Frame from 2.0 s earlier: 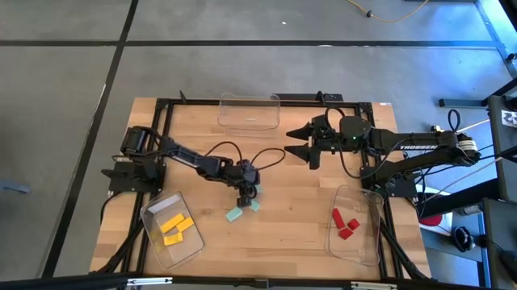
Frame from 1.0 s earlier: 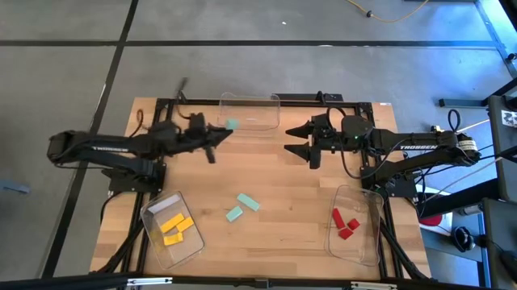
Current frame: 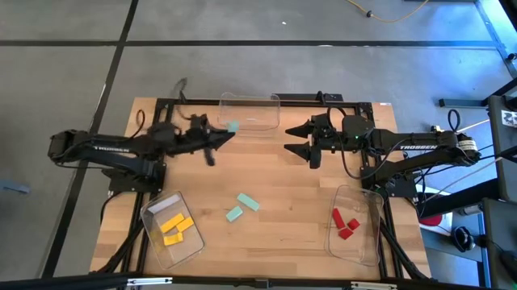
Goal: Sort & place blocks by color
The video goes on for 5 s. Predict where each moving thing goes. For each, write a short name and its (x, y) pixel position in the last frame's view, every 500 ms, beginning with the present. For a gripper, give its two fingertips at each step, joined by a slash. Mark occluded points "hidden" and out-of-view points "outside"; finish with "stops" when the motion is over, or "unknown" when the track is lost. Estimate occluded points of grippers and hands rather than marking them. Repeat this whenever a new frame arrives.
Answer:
teal triangular block: (233, 126) (244, 117) hidden hidden (243, 123) stops
robot's left gripper: (235, 132)/(235, 132) (244, 110)/(244, 110) (242, 127)/(242, 127) (240, 120)/(244, 124) (236, 99)/(243, 105) (234, 129)/(235, 138) (226, 132)/(226, 142) stops
robot's right gripper: (284, 146)/(286, 132) (284, 146)/(286, 132) (284, 146)/(286, 132) (284, 146)/(286, 132) (284, 146)/(286, 132) (284, 147)/(285, 133) (284, 147)/(285, 133) (284, 147)/(285, 133) (270, 182)/(274, 169) (260, 210)/(264, 194) (248, 215)/(254, 199)

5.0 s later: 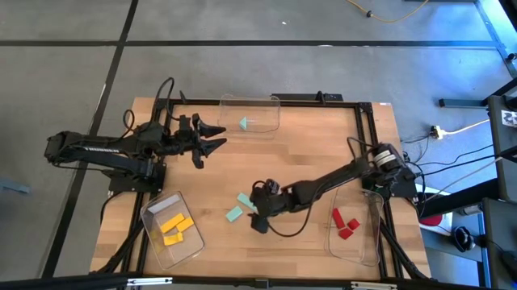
long teal block: (248, 201) (248, 201) (248, 200) (269, 180) (281, 157) (277, 135) (277, 135) (274, 135) (262, 140) (250, 145) (250, 145)
robot's left gripper: (226, 130)/(227, 139) (226, 130)/(227, 139) (226, 130)/(227, 139) (227, 138)/(226, 147) (227, 134)/(228, 144) (227, 133)/(228, 143) (227, 133)/(228, 143) (233, 134)/(234, 143) (248, 139)/(247, 149) (248, 147)/(246, 156) (256, 141)/(255, 152)
robot's right gripper: (248, 215)/(254, 199) (250, 212)/(256, 196) (252, 211)/(258, 201) (275, 188)/(277, 183) (284, 164)/(285, 159) (279, 146)/(278, 140) (279, 145)/(278, 139) (276, 146)/(276, 140) (253, 157)/(252, 150) stops

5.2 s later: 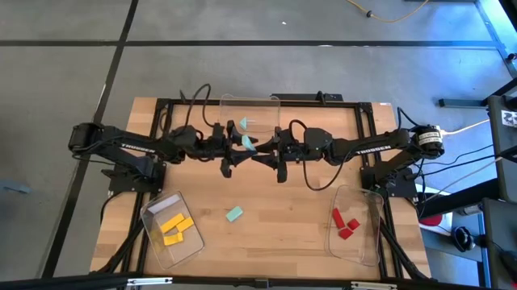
long teal block: (250, 145) (250, 146) (236, 143) (222, 141) (220, 140) (220, 141) (220, 141) (226, 132) (234, 123) (244, 117) (240, 123)
robot's left gripper: (258, 142)/(257, 152) (258, 144)/(257, 149) (236, 133)/(237, 139) (227, 134)/(227, 140) (227, 135)/(227, 140) (227, 136)/(227, 142) (227, 136)/(227, 142) (227, 136)/(227, 142) (239, 115)/(241, 120) (247, 110)/(250, 114) (247, 118)/(250, 121)
robot's right gripper: (252, 157)/(252, 151) (252, 158)/(252, 151) (265, 155)/(268, 139) (278, 150)/(282, 133) stops

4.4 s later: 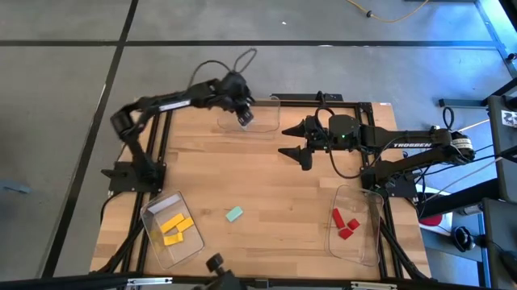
long teal block: (245, 115) (241, 122) (237, 129) stops
robot's left gripper: (246, 107)/(249, 111) (246, 118)/(249, 121) (245, 115)/(251, 121) (249, 99)/(256, 105) (258, 119)/(260, 128) (249, 135)/(249, 146) (249, 136)/(249, 147) (238, 143)/(241, 151) (225, 182)/(232, 189) (228, 205)/(236, 211) (229, 210)/(236, 218)

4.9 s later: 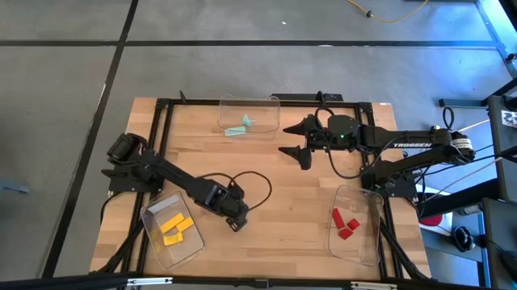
short teal rectangular block: hidden hidden hidden (237, 152) (240, 134) (243, 130) (252, 126) (253, 127) (256, 121) (260, 117) (259, 125)
robot's left gripper: (229, 207)/(237, 215) (229, 213)/(235, 222) (231, 205)/(233, 211) (233, 145)/(235, 151) (246, 140)/(247, 145) (248, 137)/(248, 142) (258, 129)/(258, 135) (258, 131)/(257, 137) (253, 102)/(255, 106) (254, 120)/(257, 123) (249, 115)/(259, 122)
robot's right gripper: (279, 149)/(283, 131) (279, 149)/(283, 132) (279, 149)/(283, 131) (279, 153)/(282, 135) (271, 146)/(275, 130) (266, 148)/(270, 132) (270, 146)/(272, 129) (264, 140)/(264, 124) (280, 122)/(282, 106) stops

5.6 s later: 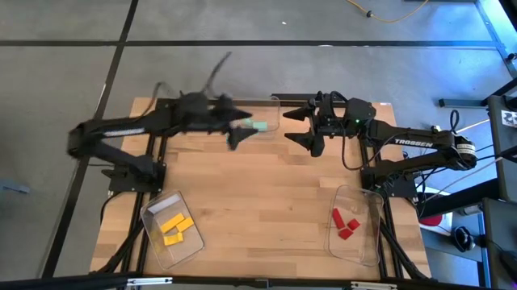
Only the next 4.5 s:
robot's left gripper: (253, 115)/(259, 128) (217, 119)/(216, 134) (213, 121)/(211, 136) (213, 120)/(211, 136) (209, 144)/(208, 146) (195, 157)/(195, 157) (200, 157)/(200, 157) stops
robot's right gripper: (285, 134)/(283, 115) (285, 134)/(283, 115) (285, 134)/(283, 116) (285, 133)/(283, 116) (285, 134)/(283, 116) (285, 131)/(283, 119) (287, 138)/(285, 129) (319, 156)/(319, 156) (325, 152)/(325, 152) (323, 161)/(323, 161)

